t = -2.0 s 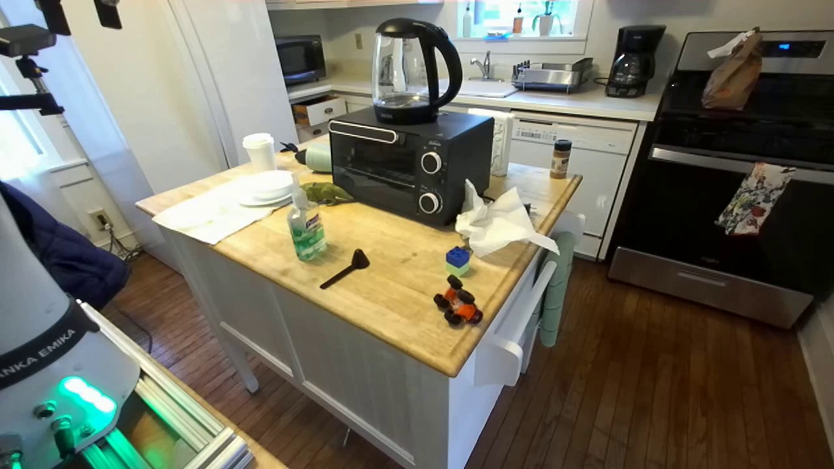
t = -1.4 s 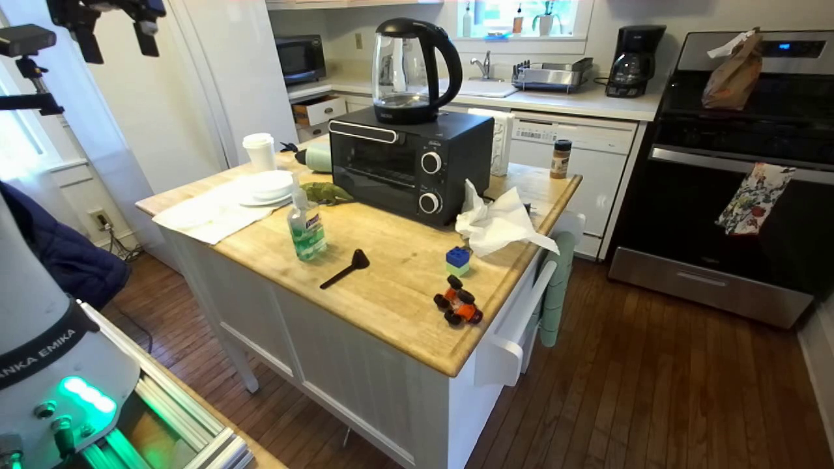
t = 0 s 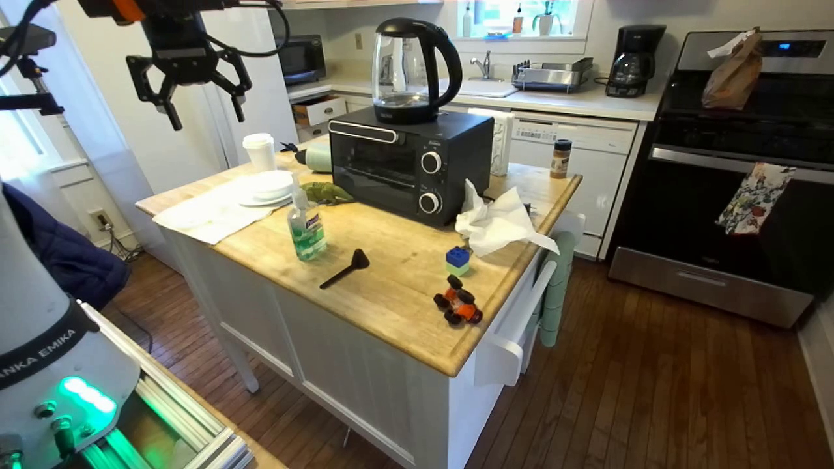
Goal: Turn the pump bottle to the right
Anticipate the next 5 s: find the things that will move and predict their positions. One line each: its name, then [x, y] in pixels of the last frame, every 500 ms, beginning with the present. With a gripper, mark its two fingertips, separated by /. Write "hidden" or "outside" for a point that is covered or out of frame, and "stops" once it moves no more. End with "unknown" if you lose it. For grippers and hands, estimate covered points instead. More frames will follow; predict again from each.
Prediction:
gripper: [241, 120]/[184, 128] [255, 128]/[202, 142] [257, 128]/[206, 143] [267, 137]/[219, 153] [287, 141]/[249, 161] [292, 154]/[261, 175] [296, 165]/[268, 186] [296, 168]/[272, 190] [301, 165]/[284, 188] stops

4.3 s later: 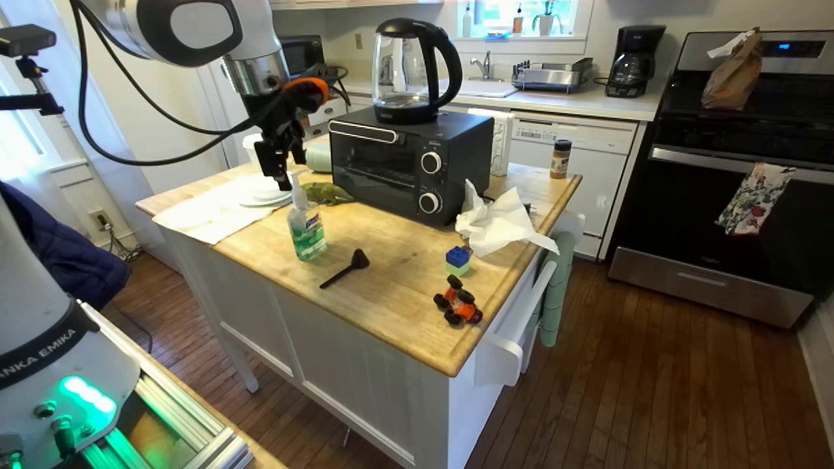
gripper: [301, 164]/[288, 188] [299, 168]/[290, 190] [300, 163]/[293, 188] [301, 165]/[298, 189] [301, 177]/[300, 189] [301, 182]/[301, 187] [302, 183]/[301, 187] [304, 187]/[301, 191] [299, 188]/[294, 192] [309, 177]/[288, 191] [318, 154]/[295, 174]

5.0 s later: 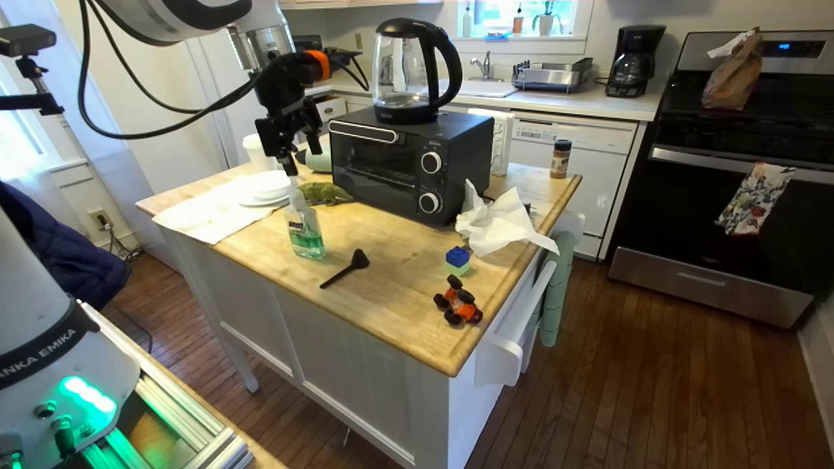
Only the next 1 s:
gripper: [318, 154]/[295, 174] [314, 125]/[292, 145] [312, 105]/[273, 122]

